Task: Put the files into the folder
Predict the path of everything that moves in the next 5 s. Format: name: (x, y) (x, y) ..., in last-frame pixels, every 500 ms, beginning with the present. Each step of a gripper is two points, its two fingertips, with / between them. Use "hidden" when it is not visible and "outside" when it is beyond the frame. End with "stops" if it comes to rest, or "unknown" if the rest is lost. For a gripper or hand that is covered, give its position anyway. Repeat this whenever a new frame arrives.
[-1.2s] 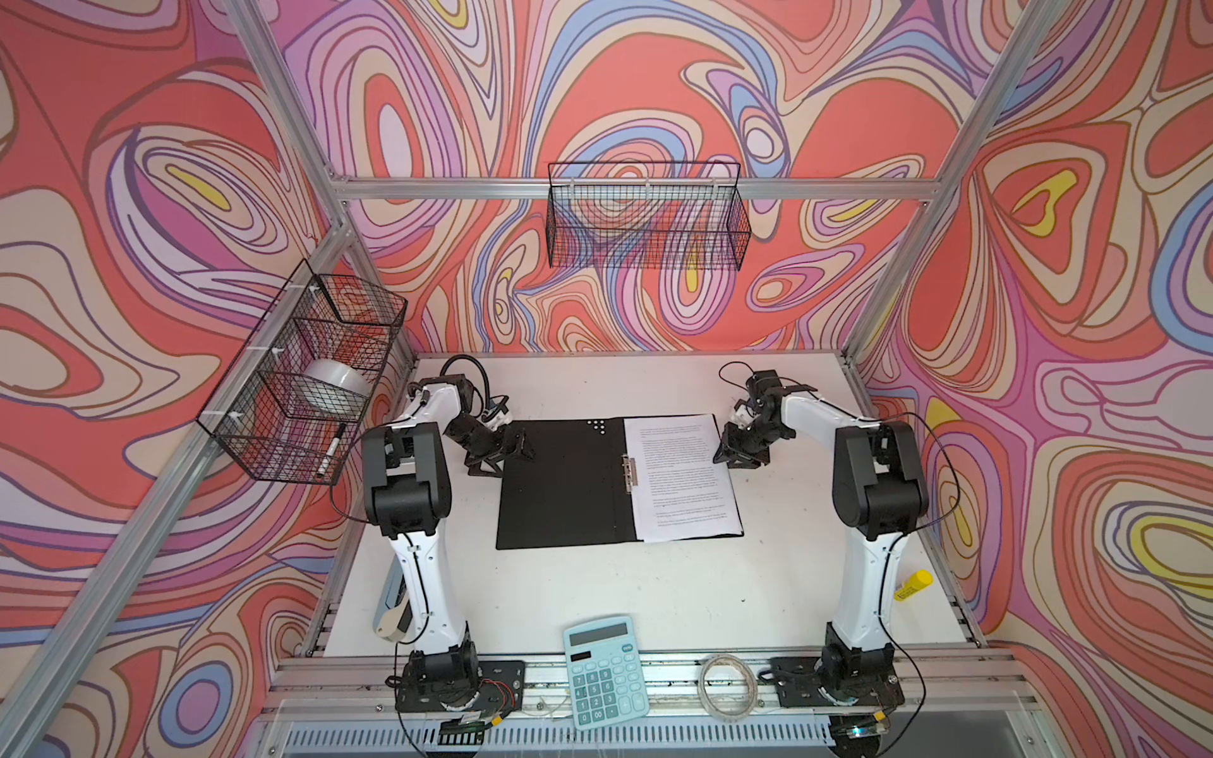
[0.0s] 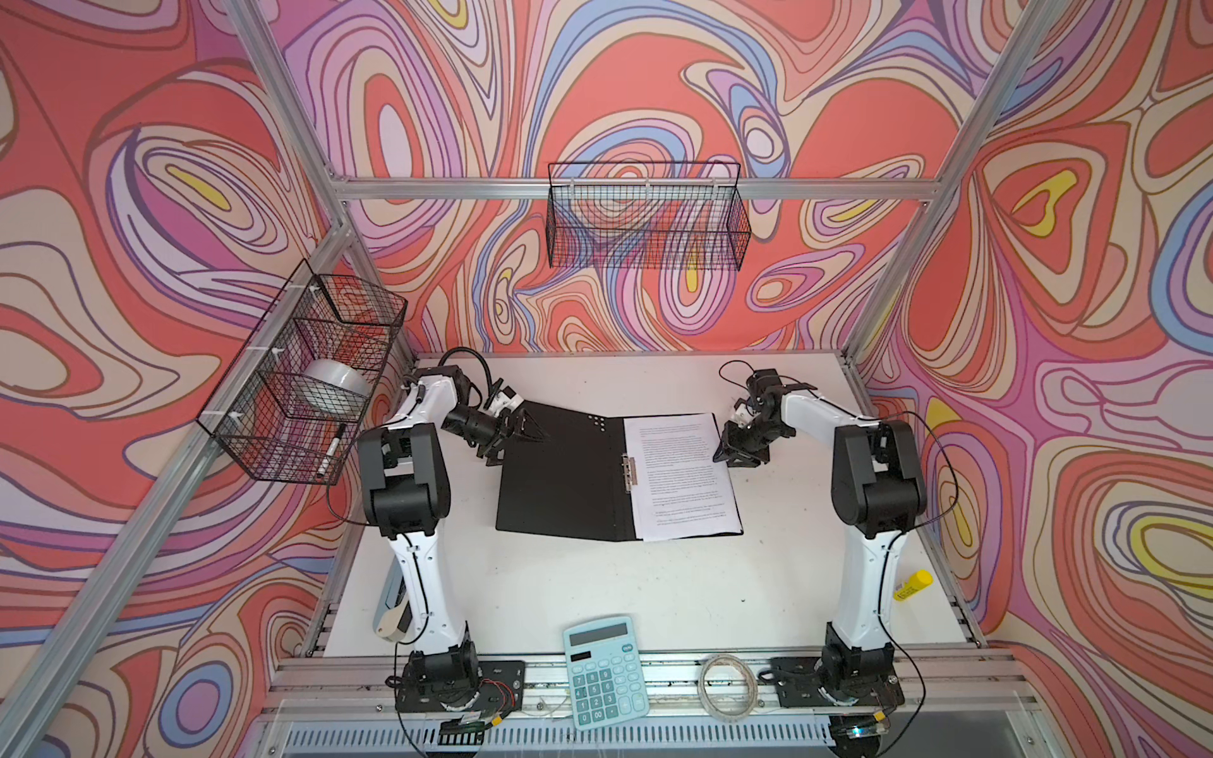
white printed paper sheets: (680, 478) (679, 478) (675, 479) (658, 483) (651, 485) stops
robot's left gripper: (525, 460)/(547, 440) (528, 454)/(548, 434) (534, 448)/(553, 430) (552, 435)/(574, 422) (564, 432)/(586, 420) (565, 427)/(587, 415) (569, 425)/(592, 414) (594, 425)/(617, 421) (603, 430)/(626, 426) (617, 435)/(640, 434) (616, 435)/(640, 435)
robot's right gripper: (714, 461)/(727, 466) (712, 461)/(725, 466) (707, 461)/(720, 467) (694, 469)/(706, 474) (686, 473)/(699, 479) (690, 472)/(705, 478) (700, 455)/(716, 461) (675, 417)/(685, 427) (656, 405)/(661, 418) stops

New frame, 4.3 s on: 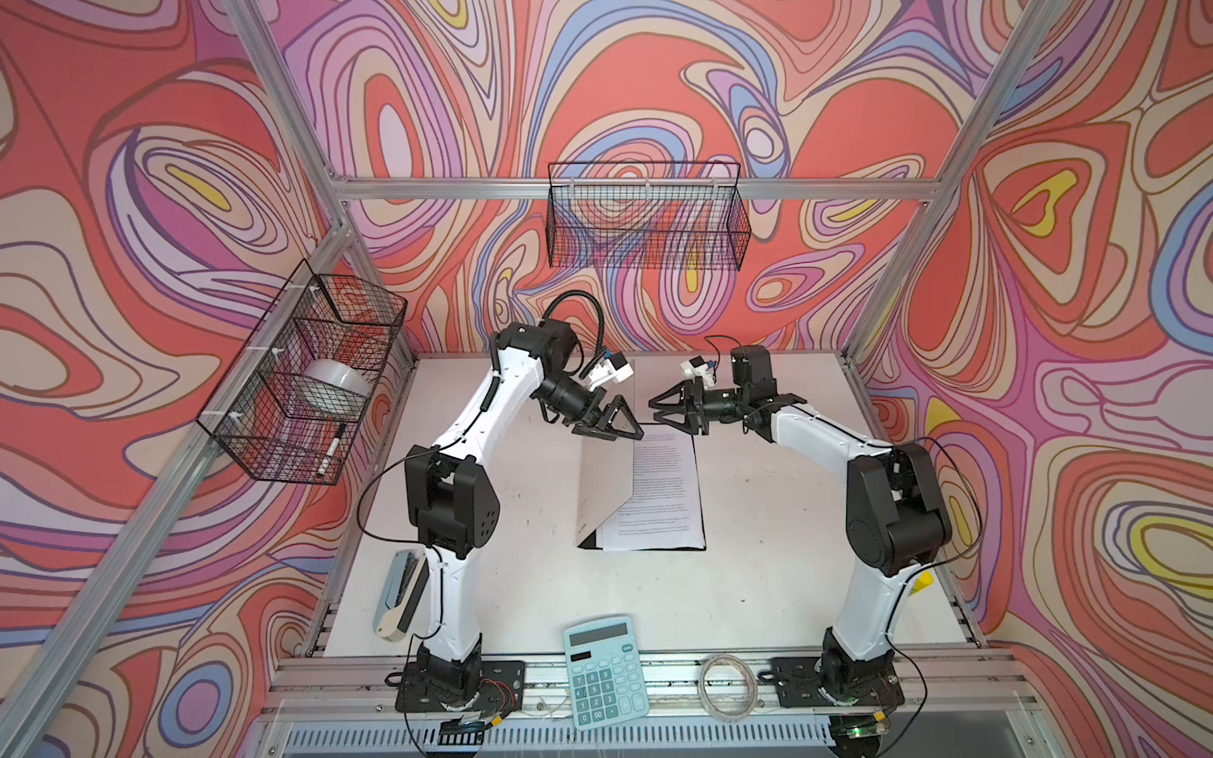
robot's left gripper: (616, 437)/(640, 436) (616, 435)/(640, 435) (616, 435)/(640, 435) (606, 438)/(630, 435) (593, 445)/(617, 440) (591, 450)/(615, 444) (587, 454)/(611, 449) (580, 452)/(605, 451) (564, 449)/(592, 451) (531, 439)/(569, 447) (492, 448)/(537, 453)
robot's right gripper: (650, 403)/(654, 416) (648, 403)/(653, 416) (649, 407)/(654, 420) (658, 426)/(666, 437) (676, 446)/(688, 456) (691, 459)/(707, 467) (695, 475)/(711, 482) (690, 481)/(705, 488) (667, 481)/(682, 488) (697, 444)/(714, 451) (730, 410)/(754, 415)

